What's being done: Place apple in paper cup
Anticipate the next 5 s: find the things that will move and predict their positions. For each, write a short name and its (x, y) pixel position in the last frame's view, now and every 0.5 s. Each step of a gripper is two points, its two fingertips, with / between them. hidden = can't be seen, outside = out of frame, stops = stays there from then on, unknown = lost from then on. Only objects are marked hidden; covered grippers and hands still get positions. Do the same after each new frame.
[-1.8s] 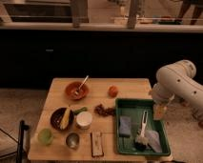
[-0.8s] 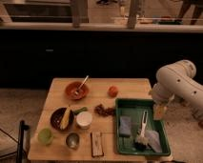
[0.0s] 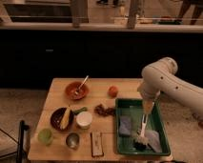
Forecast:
robot's right gripper: (148, 115)/(141, 93) (142, 111)/(135, 90) (137, 107)/(129, 87) (133, 103)/(125, 85) (132, 102)/(123, 85) (130, 101)/(121, 84) (128, 101)/(118, 85) (126, 100)/(115, 85) (124, 100)/(112, 86) (122, 100)/(110, 87) (122, 97)/(108, 85)

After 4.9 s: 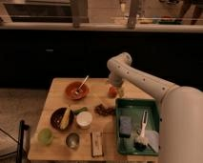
red apple: (113, 92) (113, 92) (113, 92) (113, 92) (113, 91) (113, 90) (113, 90) (111, 92) (110, 95) (108, 97) (106, 99)
robot's right gripper: (122, 98)/(109, 85) (122, 95)/(108, 83) (122, 93)/(107, 82) (122, 94)/(107, 84) (121, 94)/(107, 86) (117, 92)/(112, 89) (115, 90)/(114, 89) (115, 87)/(114, 86) (114, 88)/(113, 87) (112, 90)/(111, 89) (111, 94)/(108, 92)

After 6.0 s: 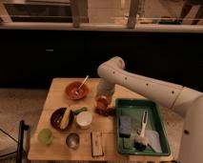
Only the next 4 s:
red apple: (102, 104) (98, 108) (95, 110) (96, 106) (89, 107) (82, 110) (82, 113) (86, 113) (85, 120)
robot's right gripper: (105, 102)/(104, 101) (101, 105)/(100, 105) (97, 109)/(96, 108) (98, 104)/(96, 104) (92, 105)/(90, 105) (84, 108)/(82, 108) (90, 112)/(74, 112) (97, 112)/(73, 112) (97, 111)/(73, 111)

